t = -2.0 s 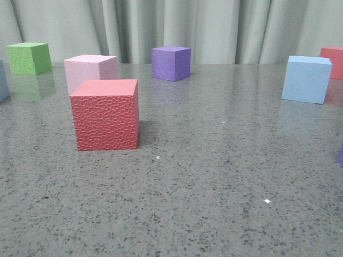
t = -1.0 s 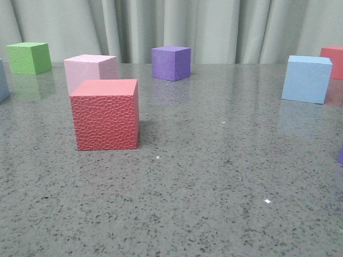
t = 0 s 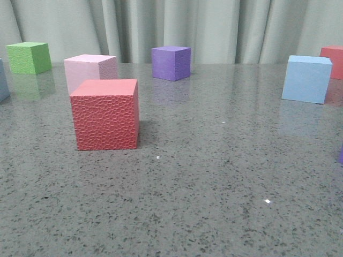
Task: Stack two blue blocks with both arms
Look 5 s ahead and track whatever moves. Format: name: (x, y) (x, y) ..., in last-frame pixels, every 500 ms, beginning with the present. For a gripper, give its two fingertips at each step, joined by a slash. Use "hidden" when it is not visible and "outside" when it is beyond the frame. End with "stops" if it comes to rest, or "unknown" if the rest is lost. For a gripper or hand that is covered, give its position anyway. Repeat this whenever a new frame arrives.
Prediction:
robot's right gripper: outside outside outside outside outside outside (318, 7)/outside (295, 33)/(337, 43) (296, 43)/(337, 53) (290, 63)/(329, 72) (291, 67)/(324, 75)

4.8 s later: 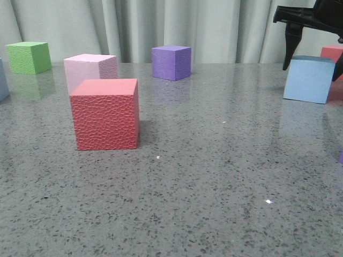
light blue block: (309, 79) (306, 70) (255, 48) (217, 66) (209, 79) (208, 82) stops
robot's right gripper: (289, 66)/(327, 75) (290, 64)/(323, 71) (231, 26)/(262, 33) (193, 57)/(223, 65) (192, 69)/(221, 76) (188, 68)/(223, 76) (186, 25)/(222, 34) outside outside outside outside

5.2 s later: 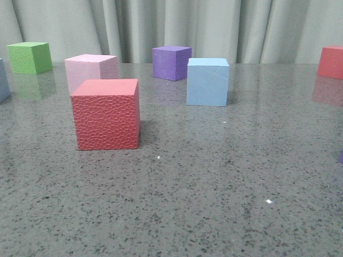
light blue block: (0, 82) (0, 82) (0, 82) (0, 82) (0, 82) (0, 82) (6, 70) (35, 12) (92, 0) (158, 2) (186, 12)

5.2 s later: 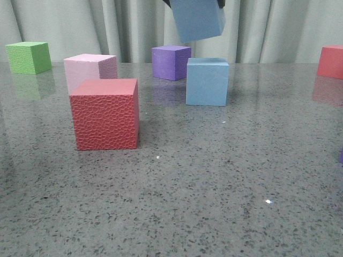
light blue block: (198, 17) (199, 23) (200, 30) (203, 31) (206, 35) (209, 39) (211, 41) stops
robot's left gripper: outside outside (179, 11)/(205, 3) (182, 12)/(209, 4) (183, 17)/(209, 9) (183, 17)/(217, 5) (185, 16)/(222, 3) outside outside outside outside

